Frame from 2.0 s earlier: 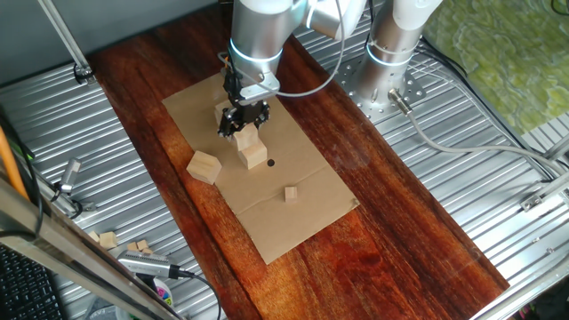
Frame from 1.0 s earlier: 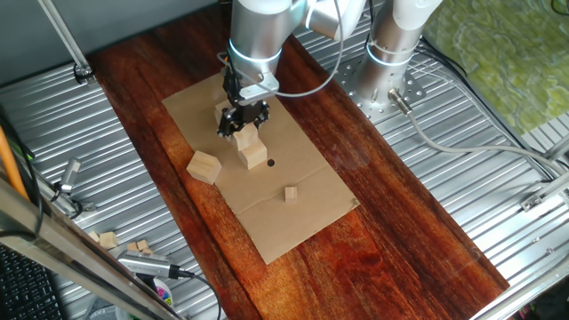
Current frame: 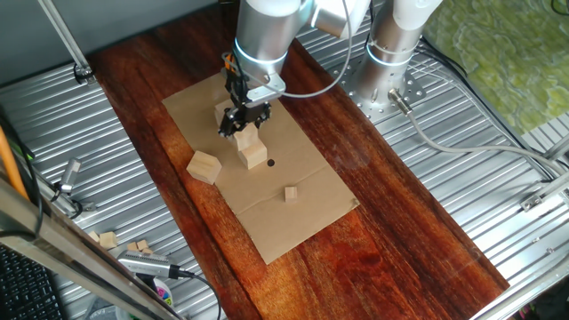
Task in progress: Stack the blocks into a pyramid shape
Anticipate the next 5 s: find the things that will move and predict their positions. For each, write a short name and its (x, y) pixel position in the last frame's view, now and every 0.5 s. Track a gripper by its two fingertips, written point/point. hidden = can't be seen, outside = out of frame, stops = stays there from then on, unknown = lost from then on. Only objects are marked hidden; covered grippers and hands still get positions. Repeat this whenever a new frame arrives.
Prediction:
gripper: (256, 127)/(230, 138) (256, 124)/(224, 138) (257, 123)/(225, 137) (259, 121)/(227, 135) (254, 121)/(226, 132) (240, 117)/(215, 125) (214, 122)/(204, 124) (204, 125)/(204, 125) stops

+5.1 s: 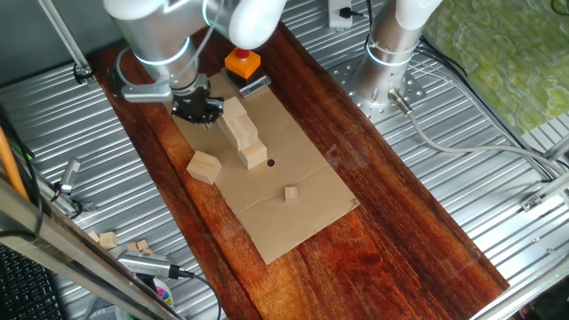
gripper: (208, 126)/(208, 126) (205, 127)/(205, 127) (193, 140)/(183, 140) (200, 145)/(174, 145) (203, 150)/(169, 148) (203, 150)/(169, 147) (203, 150)/(169, 148) (203, 150)/(169, 148) (210, 154)/(175, 152) (216, 155)/(182, 153) (216, 155)/(181, 152)

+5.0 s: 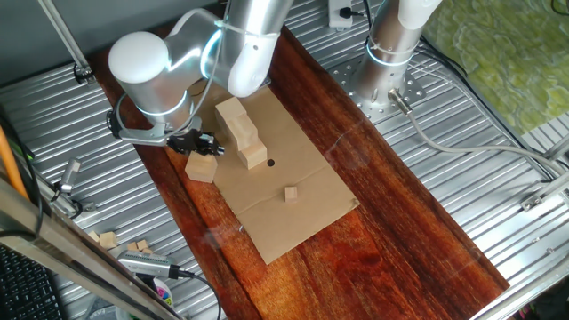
gripper: (216, 155)/(181, 152) (216, 154)/(182, 152) (216, 154)/(181, 152) (199, 154)/(189, 154) (190, 141)/(182, 141) (186, 142)/(178, 142) (187, 146)/(179, 146) (197, 151)/(176, 152) (199, 154)/(178, 152) (203, 160)/(182, 156) (210, 165)/(183, 159)

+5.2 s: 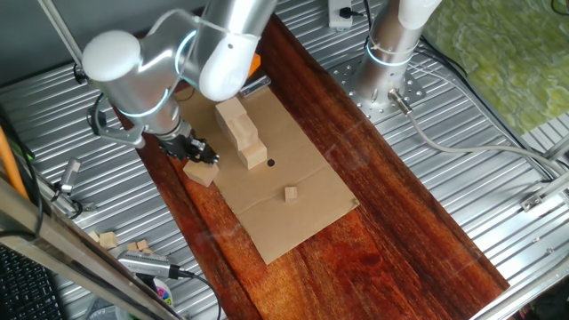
large wooden block: (201, 169) (201, 169) (200, 169) (199, 168) (195, 164) (192, 159) (180, 144) (182, 138) (188, 130) (196, 119) (202, 110)
gripper: (211, 164)/(184, 158) (212, 167)/(185, 161) (212, 169)/(185, 163) (211, 168)/(188, 161) (208, 167)/(189, 161) (201, 156)/(181, 150) (191, 140)/(170, 135) (196, 134)/(174, 128) (201, 128)/(179, 122) (209, 114)/(186, 110) (217, 107)/(194, 102)

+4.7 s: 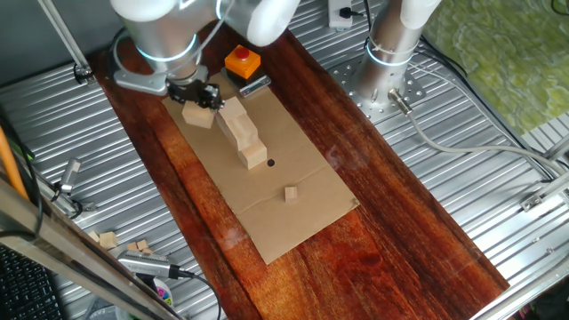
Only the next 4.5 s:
large wooden block: (199, 113) (204, 108) (210, 104) (211, 103) (211, 102) (210, 102) (211, 102) (212, 103) (214, 103) (217, 104)
gripper: (212, 109)/(189, 104) (219, 107)/(197, 101) (225, 101)/(204, 94) (225, 99)/(206, 91) (224, 100)/(206, 91) (222, 103)/(206, 92) (224, 101)/(208, 92) (226, 99)/(206, 95) (227, 95)/(204, 99) (226, 93)/(204, 102)

